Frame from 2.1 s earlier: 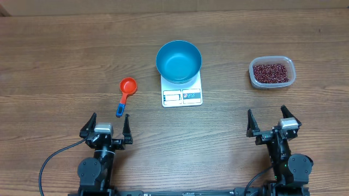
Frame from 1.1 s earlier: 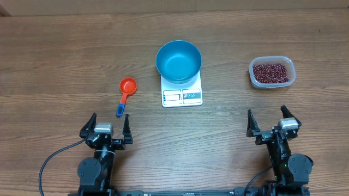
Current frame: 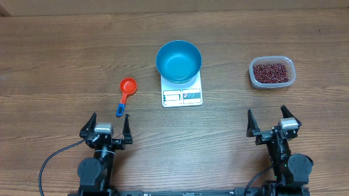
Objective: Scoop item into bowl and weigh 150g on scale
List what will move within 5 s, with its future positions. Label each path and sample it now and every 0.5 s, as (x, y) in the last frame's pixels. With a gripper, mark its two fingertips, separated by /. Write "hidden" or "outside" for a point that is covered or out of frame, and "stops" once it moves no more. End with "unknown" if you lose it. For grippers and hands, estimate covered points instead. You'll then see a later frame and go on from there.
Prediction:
robot's left gripper: (97, 114)/(126, 115) (97, 114)/(126, 115) (97, 114)/(126, 115) (97, 114)/(126, 115) (97, 114)/(126, 115) (97, 114)/(126, 115) (97, 114)/(127, 115) (103, 115)/(132, 119) (99, 114)/(129, 119) (96, 97)/(127, 100) (93, 74)/(126, 76)

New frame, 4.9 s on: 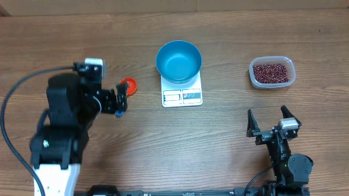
robot's left gripper: (94, 81)/(126, 83) (99, 68)/(129, 69) (102, 75)/(130, 75) (109, 87)/(134, 88) (105, 90)/(130, 89) (104, 85)/(128, 84) (104, 84)/(128, 83) (105, 85)/(129, 84) (106, 90)/(130, 89) (106, 90)/(130, 89) (107, 94)/(131, 93)

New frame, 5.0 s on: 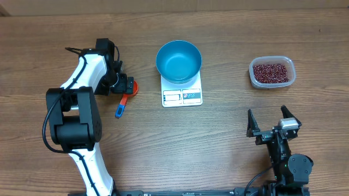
red scoop with blue handle tip: (126, 96) (126, 95) (125, 95) (123, 95) (121, 95) (119, 93) (111, 81) (113, 71) (146, 72) (190, 85) (207, 87)
robot's left gripper: (107, 94)/(131, 93) (107, 92)/(131, 91) (110, 91)/(129, 91) (119, 88)/(121, 88) (120, 91)/(120, 91) (118, 86)/(118, 86) (105, 76)/(105, 76) (107, 69)/(107, 69) (140, 70)/(140, 70) (182, 84)/(182, 84) (196, 86)/(196, 86)

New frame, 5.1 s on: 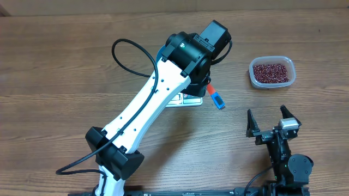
red scoop with blue handle tip: (209, 87) (217, 77) (217, 74) (217, 71) (217, 68) (217, 64) (219, 59) (224, 51) (228, 42) (230, 37) (230, 37)
robot's left gripper: (197, 84)/(197, 84) (205, 74)/(206, 74) (203, 73)/(203, 73) (203, 71)/(204, 71) (204, 66)/(204, 66) (204, 63)/(204, 63) (208, 57)/(208, 56) (215, 51)/(215, 51) (221, 41)/(221, 41) (222, 40)/(222, 39) (223, 40)/(223, 40)
robot's right gripper: (251, 110)/(280, 105) (242, 114)/(270, 101) (252, 105)/(281, 94) (243, 89)/(261, 70) (241, 103)/(248, 76) (244, 73)/(247, 72) (236, 69)/(235, 70) (234, 65)/(234, 67) (238, 57)/(236, 58) (237, 52)/(237, 52) (237, 51)/(239, 50)

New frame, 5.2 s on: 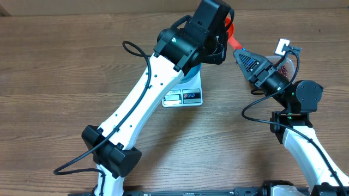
red scoop with blue handle tip: (230, 36) (230, 36) (231, 39) (231, 42) (244, 45) (245, 47) (246, 49) (246, 49) (246, 49) (248, 50) (251, 50)
robot's left gripper: (224, 41)/(224, 40) (224, 42)/(224, 41) (223, 48)/(224, 37) (221, 59)/(225, 25) (206, 61)/(232, 41) (198, 73)/(210, 73) (198, 76)/(198, 76) (193, 86)/(193, 86) (191, 92)/(191, 92) (189, 90)/(189, 90) (193, 95)/(193, 95)
robot's right gripper: (237, 51)/(238, 50) (238, 51)/(238, 50) (238, 51)/(238, 51) (238, 53)/(238, 53) (256, 55)/(256, 55) (253, 58)/(253, 58) (252, 58)/(252, 58) (252, 59)/(252, 59) (252, 59)/(252, 59) (256, 60)/(256, 60) (258, 60)/(258, 60)

